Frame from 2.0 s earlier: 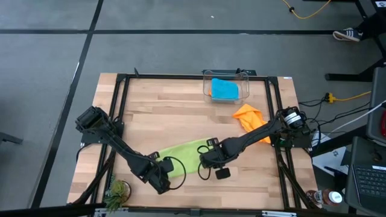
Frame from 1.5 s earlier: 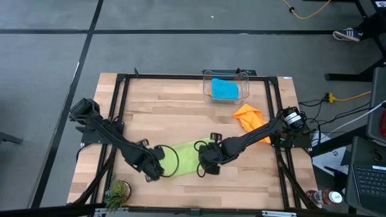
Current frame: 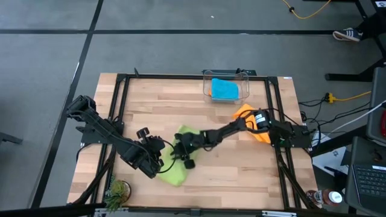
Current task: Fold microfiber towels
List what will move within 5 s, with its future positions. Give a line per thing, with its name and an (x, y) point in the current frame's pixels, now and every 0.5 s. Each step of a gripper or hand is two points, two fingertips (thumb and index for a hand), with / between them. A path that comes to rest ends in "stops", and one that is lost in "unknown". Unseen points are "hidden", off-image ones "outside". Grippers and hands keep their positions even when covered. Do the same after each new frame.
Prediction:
green microfiber towel: (180, 156) (184, 156) (187, 156) (188, 156) (188, 156) (188, 156) (186, 156) (183, 156) stops
robot's left gripper: (159, 142)/(161, 147) (159, 142)/(162, 148) (160, 143)/(163, 149) (161, 144)/(163, 149) (162, 144)/(164, 149) (164, 143)/(166, 148) (164, 143)/(167, 148) (165, 141)/(168, 146) (171, 156)/(173, 162) (181, 181)/(181, 187) (181, 181)/(180, 190)
robot's right gripper: (175, 161)/(174, 157) (179, 162)/(178, 158) (175, 155)/(176, 150) (200, 150)/(200, 145) (215, 163)/(215, 158) (192, 161)/(193, 156) (177, 156)/(179, 152) (175, 164)/(174, 160) (180, 166)/(179, 162) (200, 180)/(198, 176) (200, 180)/(199, 173)

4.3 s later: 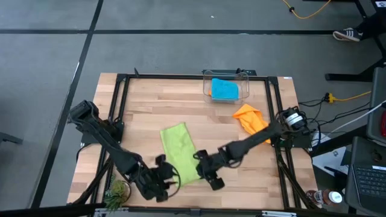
green microfiber towel: (181, 154) (181, 154) (181, 154) (181, 154) (181, 155) (182, 162) (184, 173) (183, 170) (180, 167) stops
robot's left gripper: (177, 175)/(178, 181) (182, 179)/(182, 187) (180, 182)/(179, 191) (180, 181)/(179, 190) (179, 182)/(179, 187) (181, 187)/(181, 187) (188, 203)/(188, 203) (177, 179)/(177, 179) (169, 171)/(169, 171) (168, 170)/(168, 170) (163, 163)/(164, 168)
robot's right gripper: (200, 178)/(198, 174) (200, 180)/(199, 175) (201, 182)/(198, 172) (200, 183)/(197, 173) (199, 179)/(198, 174) (199, 178)/(199, 178) (203, 187)/(203, 187) (190, 165)/(190, 165) (184, 157)/(184, 157) (182, 154)/(182, 153) (182, 157)/(182, 151)

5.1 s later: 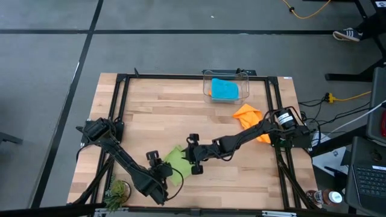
green microfiber towel: (179, 165) (179, 165) (179, 165) (179, 165) (179, 165) (177, 163) (177, 163) (175, 162) (176, 160) (199, 137) (214, 101)
robot's left gripper: (163, 162)/(165, 168) (159, 153)/(162, 160) (156, 151)/(160, 158) (156, 153)/(160, 159) (159, 157)/(163, 164) (162, 158)/(166, 164) stops
robot's right gripper: (182, 158)/(182, 152) (179, 177)/(177, 171) (173, 187)/(171, 181) (177, 183)/(175, 177) (187, 183)/(185, 177) (187, 180)/(183, 171) (184, 176)/(179, 165) (184, 172)/(181, 165) (182, 165)/(182, 165) (201, 135)/(200, 134) (220, 92)/(220, 91)

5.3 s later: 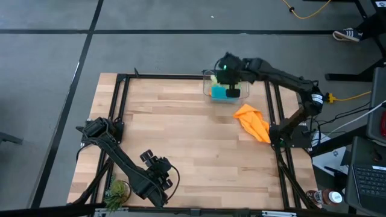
green microfiber towel: (224, 78) (230, 77) (233, 73) (227, 76) (223, 83) (222, 86) (222, 87) (223, 88) (224, 91) stops
human hand: outside (258, 193)/(262, 188) (261, 189)/(264, 184) (252, 192)/(255, 187) (246, 207)/(249, 202) outside outside outside outside outside outside
robot's left gripper: (162, 159)/(166, 166) (163, 157)/(167, 163) (165, 153)/(170, 159) (166, 152)/(171, 158) stops
robot's right gripper: (225, 80)/(225, 79) (227, 76)/(227, 75) (232, 67)/(232, 66) (226, 71)/(226, 71) (222, 88)/(222, 83) (223, 93)/(224, 86) (233, 97)/(234, 91) (227, 96)/(229, 90) (228, 98)/(230, 92) (237, 105)/(240, 98) (221, 116)/(225, 110)

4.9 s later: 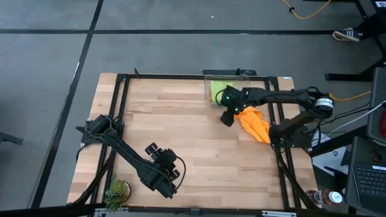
orange microfiber towel: (253, 123) (253, 123) (253, 123) (249, 127) (229, 139) (222, 147) (218, 151) stops
robot's left gripper: (167, 151)/(172, 157) (167, 151)/(172, 157) (167, 151)/(172, 157) (167, 151)/(172, 157) (168, 151)/(172, 157) (169, 152)/(174, 158) (191, 162)/(193, 169) (204, 166)/(201, 173) (204, 165)/(200, 170) (200, 164)/(196, 170) (200, 163)/(196, 169)
robot's right gripper: (223, 119)/(227, 113) (218, 110)/(222, 104) (227, 117)/(232, 111) (247, 124)/(253, 118) (222, 152)/(222, 145) (221, 157)/(221, 148) (223, 161)/(223, 152) (234, 161)/(234, 152) (236, 161)/(236, 152) (241, 157)/(242, 148) (242, 157)/(242, 148)

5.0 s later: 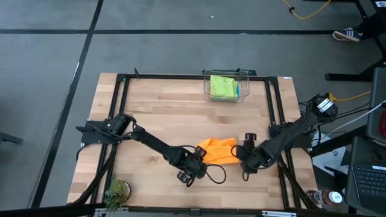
orange microfiber towel: (218, 151) (218, 151) (218, 151) (218, 151) (218, 151) (216, 151) (211, 151) (209, 173) (207, 150) (216, 153) (228, 163)
robot's left gripper: (200, 163)/(196, 169) (200, 163)/(196, 169) (200, 163)/(196, 169) (201, 162)/(198, 168) (199, 164)/(199, 164) (196, 140)/(196, 140) (183, 137)/(183, 137) (174, 160)/(174, 160) (181, 130)/(181, 130) (185, 134)/(187, 138) (213, 146)/(214, 153)
robot's right gripper: (242, 157)/(242, 148) (242, 154)/(242, 147) (241, 153)/(242, 149) (242, 152)/(242, 152) (243, 152)/(243, 152) (240, 143)/(240, 143) (238, 143)/(238, 143) (242, 172)/(242, 172) (232, 152)/(232, 152) (234, 156)/(234, 156) (234, 156)/(234, 156)

